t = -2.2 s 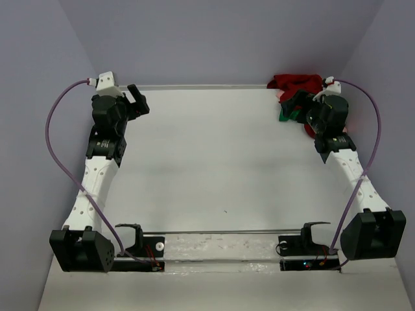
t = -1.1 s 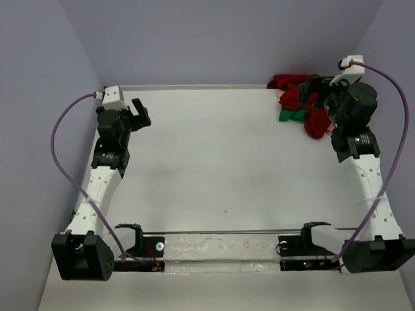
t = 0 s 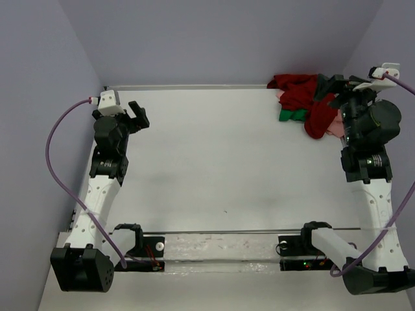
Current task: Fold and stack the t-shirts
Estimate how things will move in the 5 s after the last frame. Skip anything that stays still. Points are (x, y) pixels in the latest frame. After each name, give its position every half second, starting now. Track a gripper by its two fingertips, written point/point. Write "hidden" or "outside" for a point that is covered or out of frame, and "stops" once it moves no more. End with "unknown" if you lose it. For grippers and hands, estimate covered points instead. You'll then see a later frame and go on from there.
left gripper: (148, 126)/(122, 132) (147, 128)/(120, 134) (147, 127)/(120, 134) (148, 127)/(121, 133) (146, 126)/(119, 133) (145, 126)/(117, 132) (144, 120)/(116, 129) (144, 118)/(117, 126) (146, 117)/(119, 124) (147, 115)/(119, 122) (143, 112)/(117, 121)
right gripper: (316, 100)/(333, 108) (323, 86)/(341, 96) (312, 89)/(330, 97) (311, 94)/(329, 102) (312, 102)/(330, 112) (311, 119)/(328, 129) (311, 126)/(329, 136) (308, 122)/(326, 132) (304, 115)/(322, 124) (301, 108)/(319, 116) (303, 102)/(319, 111)

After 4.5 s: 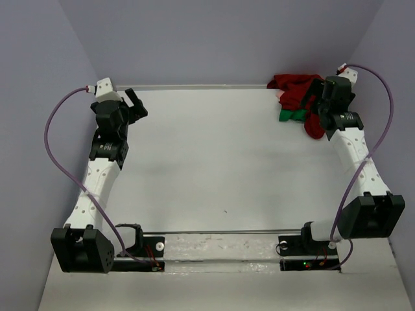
red t-shirt: (306, 101) (306, 101) (306, 101) (306, 101) (306, 101) (306, 101) (309, 92) (322, 70) (318, 73) (252, 94) (208, 126)
left gripper: (147, 114)/(119, 122) (143, 112)/(116, 121) (143, 112)/(116, 121) (144, 113)/(117, 121) (145, 113)/(118, 120) (146, 112)/(119, 118) (146, 108)/(119, 114) (148, 106)/(121, 111) (151, 105)/(123, 110) (141, 98)/(111, 109) (130, 96)/(99, 111)
right gripper: (301, 107)/(318, 115) (303, 102)/(319, 110) (310, 92)/(325, 100) (314, 89)/(328, 96) (314, 91)/(326, 97) (316, 94)/(323, 97) (322, 82)/(325, 84) (345, 50)/(347, 53) (337, 51)/(339, 53) (275, 65)/(277, 68) (229, 91)/(231, 94)

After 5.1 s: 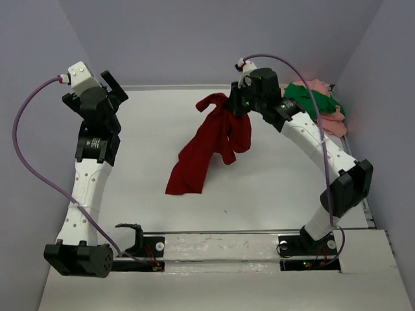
red t-shirt: (211, 143) (212, 155) (213, 161) (213, 161) (213, 161) (213, 161) (213, 158) (213, 157) (213, 157) (208, 133) (208, 106)
left gripper: (127, 98)/(95, 115) (134, 103)/(104, 116) (147, 113)/(120, 121) (175, 136)/(153, 146) (172, 149)/(150, 157) (179, 149)/(160, 158) (189, 153)/(174, 161) (190, 153)/(179, 161) (189, 154)/(185, 158) (178, 108)/(175, 111) (133, 90)/(130, 93)
right gripper: (228, 106)/(231, 109) (224, 121)/(236, 120) (229, 129)/(242, 126) (205, 131)/(216, 124) (197, 140)/(206, 140) (204, 131)/(208, 131) (220, 119)/(222, 120) (225, 119)/(228, 120) (228, 120)/(230, 121) (241, 100)/(243, 102) (284, 82)/(287, 84)

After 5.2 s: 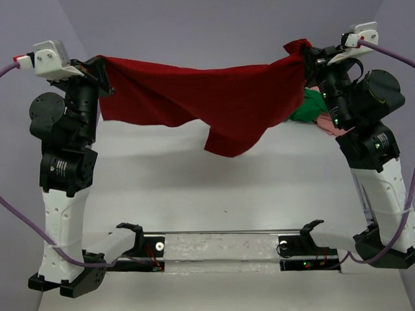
red t-shirt: (209, 96) (209, 129) (191, 107) (215, 39) (219, 128) (196, 172) (196, 172) (196, 172) (208, 168) (223, 172) (224, 173)
left gripper: (110, 89)/(108, 92) (106, 108)/(103, 110) (124, 63)/(122, 66) (128, 55)/(126, 58) (150, 128)/(148, 130) (154, 144)/(130, 148) (128, 123)/(102, 141) (124, 137)/(108, 162) (121, 137)/(106, 163) (132, 139)/(116, 158) (133, 143)/(119, 160)
right gripper: (305, 76)/(308, 78) (309, 68)/(312, 70) (260, 57)/(262, 59) (298, 46)/(301, 48) (265, 162)/(268, 165) (252, 177)/(274, 176) (231, 129)/(250, 130) (199, 137)/(209, 133) (225, 137)/(228, 138) (249, 150)/(252, 151) (254, 152)/(257, 152)

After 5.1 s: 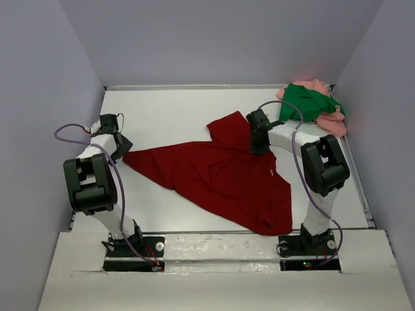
red t-shirt: (224, 174) (224, 174) (224, 173) (224, 173) (224, 173) (224, 173) (223, 171) (221, 168) (209, 144) (196, 120) (203, 103)
left gripper: (133, 144)/(119, 161) (133, 147)/(125, 156) (131, 150)/(128, 153) (131, 150)/(128, 153) (131, 150)/(128, 153) (131, 149)/(129, 152) (132, 140)/(130, 143) (132, 125)/(130, 128) (132, 104)/(130, 107) (132, 83)/(130, 86) (134, 72)/(131, 75)
right gripper: (255, 152)/(258, 152) (254, 150)/(258, 150) (241, 129)/(251, 127) (235, 113)/(247, 110) (238, 116)/(249, 113) (238, 116)/(244, 114) (238, 112)/(241, 112) (238, 107)/(241, 108) (252, 95)/(254, 96) (265, 82)/(268, 84) (279, 62)/(282, 64)

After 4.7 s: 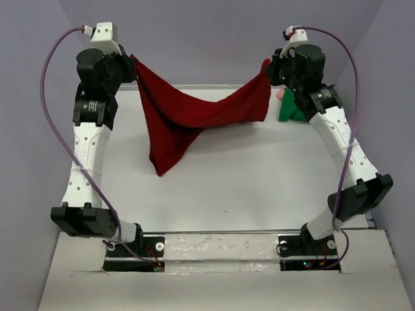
red t-shirt: (191, 114) (211, 96) (207, 100) (189, 120) (192, 107) (195, 97) (199, 91) (204, 107) (204, 148) (208, 119) (214, 86)
left gripper: (136, 75)/(134, 78) (132, 71)/(130, 73) (99, 86)/(97, 88) (108, 82)/(105, 85) (107, 76)/(104, 79) (106, 71)/(103, 74) (95, 69)/(92, 72) (84, 89)/(81, 92) (88, 95)/(85, 98) (117, 79)/(115, 82) (131, 71)/(128, 73)
right gripper: (269, 78)/(272, 80) (286, 52)/(289, 54) (321, 62)/(324, 64) (295, 72)/(298, 74) (298, 60)/(300, 62) (300, 52)/(303, 54) (320, 50)/(322, 52) (349, 71)/(351, 73) (344, 74)/(347, 76) (301, 58)/(304, 60) (288, 55)/(290, 57)

